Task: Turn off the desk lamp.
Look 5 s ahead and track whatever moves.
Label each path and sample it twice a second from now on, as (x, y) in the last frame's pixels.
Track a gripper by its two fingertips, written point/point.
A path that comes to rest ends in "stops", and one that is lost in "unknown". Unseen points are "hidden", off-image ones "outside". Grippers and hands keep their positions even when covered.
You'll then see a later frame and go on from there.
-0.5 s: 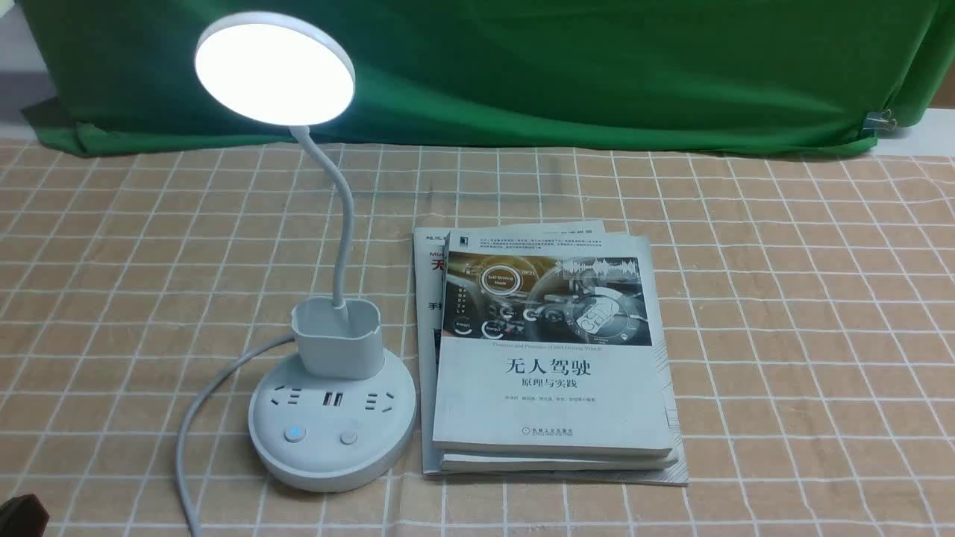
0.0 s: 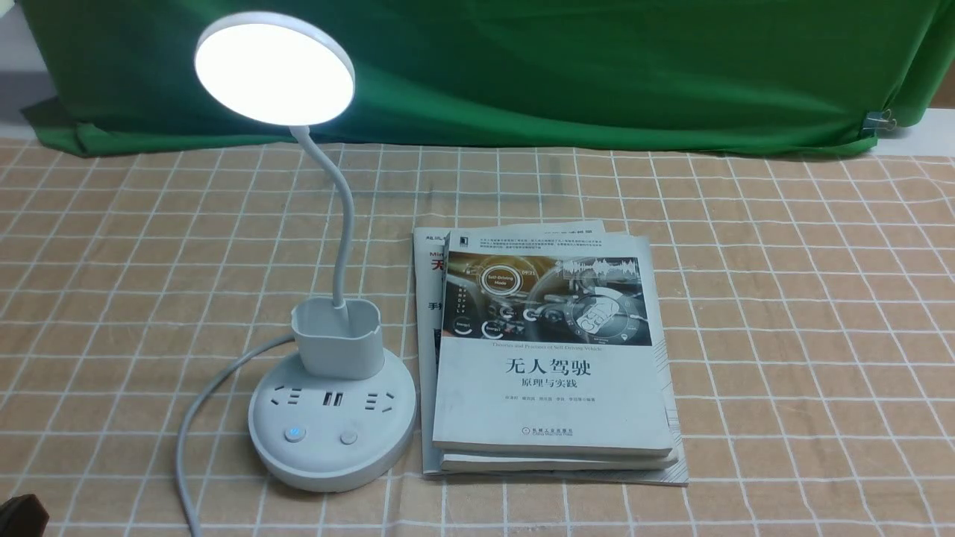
robot's left gripper: (9, 522)/(10, 522) outside (19, 431)/(19, 430) (147, 479)/(147, 479) (325, 481)/(325, 481) (356, 436)/(356, 436) (357, 432)/(357, 432) (357, 425)/(358, 425) (359, 440)/(359, 440) (358, 458)/(358, 458) (356, 439)/(356, 439)

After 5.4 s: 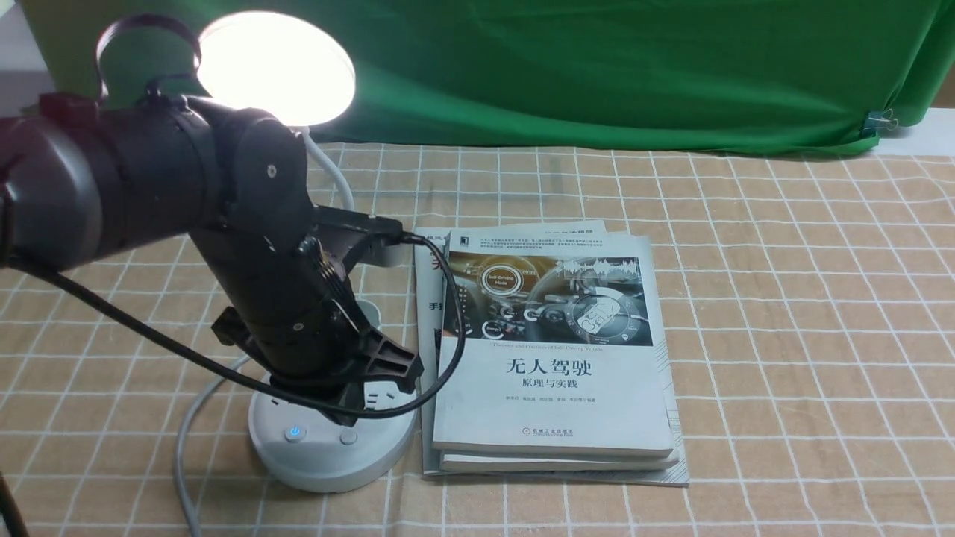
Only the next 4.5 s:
robot's left gripper: (356, 424)/(356, 424) (357, 458)/(357, 458) (337, 411)/(338, 411) (223, 394)/(223, 394) (148, 445)/(148, 445) (127, 469)/(128, 470) outside outside stops

